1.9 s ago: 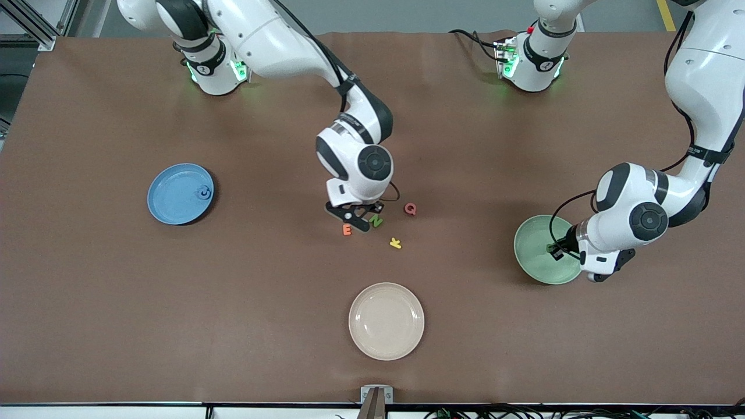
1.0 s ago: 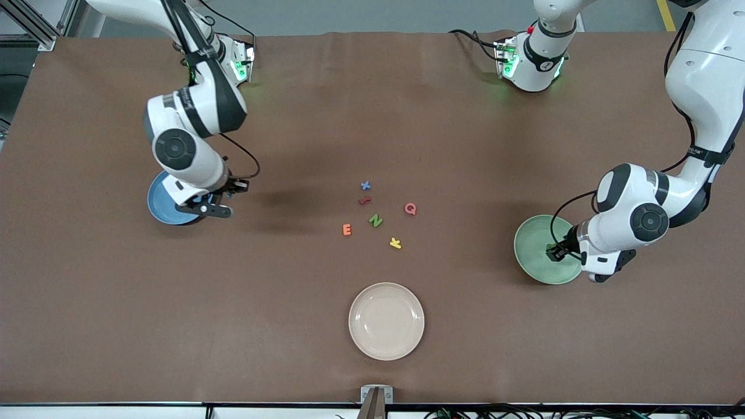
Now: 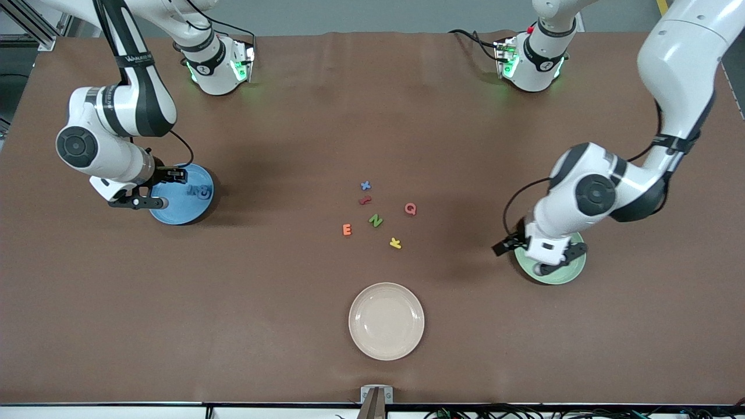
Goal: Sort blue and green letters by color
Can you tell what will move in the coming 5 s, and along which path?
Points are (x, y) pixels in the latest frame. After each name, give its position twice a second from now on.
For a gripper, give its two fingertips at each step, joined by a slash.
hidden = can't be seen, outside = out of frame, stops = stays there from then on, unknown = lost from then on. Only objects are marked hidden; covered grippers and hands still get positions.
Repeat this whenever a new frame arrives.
robot's left gripper: (498, 251)/(524, 236) (430, 241)/(456, 226) (392, 239)/(412, 221) (375, 229)/(390, 211) (376, 226)/(389, 209) (375, 225)/(386, 209) (371, 227)/(383, 211) (371, 224)/(378, 215) (380, 229)/(386, 220) (431, 230)/(439, 222) (491, 236)/(500, 228)
robot's right gripper: (165, 180)/(182, 180) (202, 176)/(234, 183) (288, 174)/(317, 181) (337, 186)/(366, 188) (339, 193)/(367, 193) (324, 203)/(353, 204) (273, 210)/(304, 214) (247, 198)/(281, 205) (251, 197)/(285, 203) (314, 186)/(345, 190) (345, 181)/(373, 183)

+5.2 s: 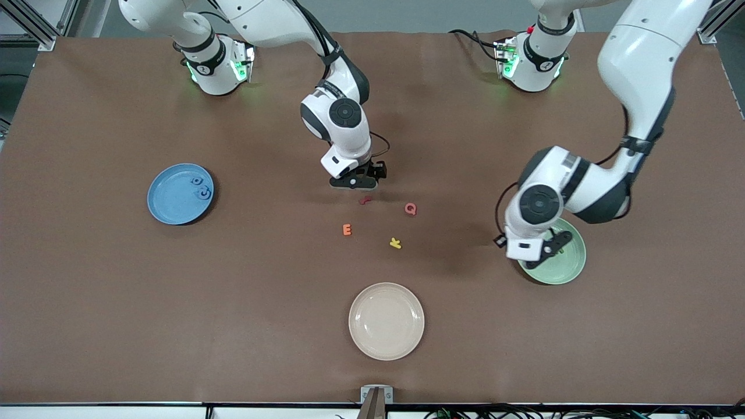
robot's left gripper: (509, 236)/(519, 229) (552, 244)/(561, 237) (561, 248)/(571, 242) (558, 247)/(568, 242) (553, 247)/(563, 242) (553, 248)/(563, 243) (553, 249)/(563, 243) (548, 253)/(572, 240) (548, 258)/(575, 244) (563, 252)/(599, 239) (586, 238)/(630, 226)
robot's right gripper: (348, 179)/(375, 180) (349, 181)/(376, 181) (351, 185)/(376, 184) (356, 185)/(373, 184) (362, 186)/(370, 186) (330, 199)/(338, 198) (225, 198)/(234, 195) (175, 182)/(184, 179) (160, 183)/(184, 176) (108, 195)/(144, 188) (56, 190)/(100, 193)

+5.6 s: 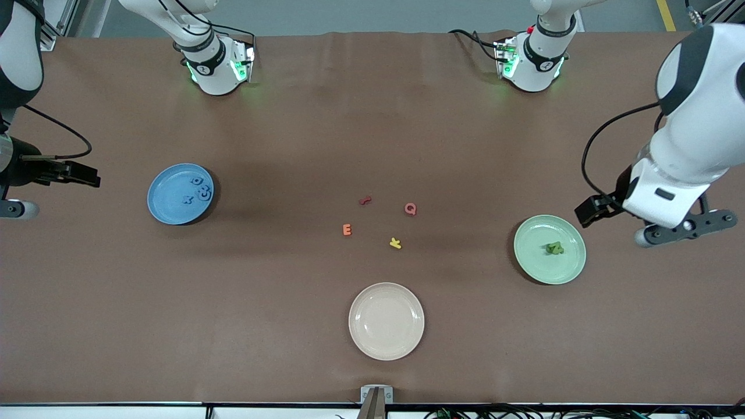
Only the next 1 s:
robot's left gripper: (585, 222)/(630, 212) (625, 187)/(674, 179) (629, 157)/(677, 150)
robot's right gripper: (52, 181)/(98, 182) (37, 158)/(85, 160) (23, 132)/(73, 133)

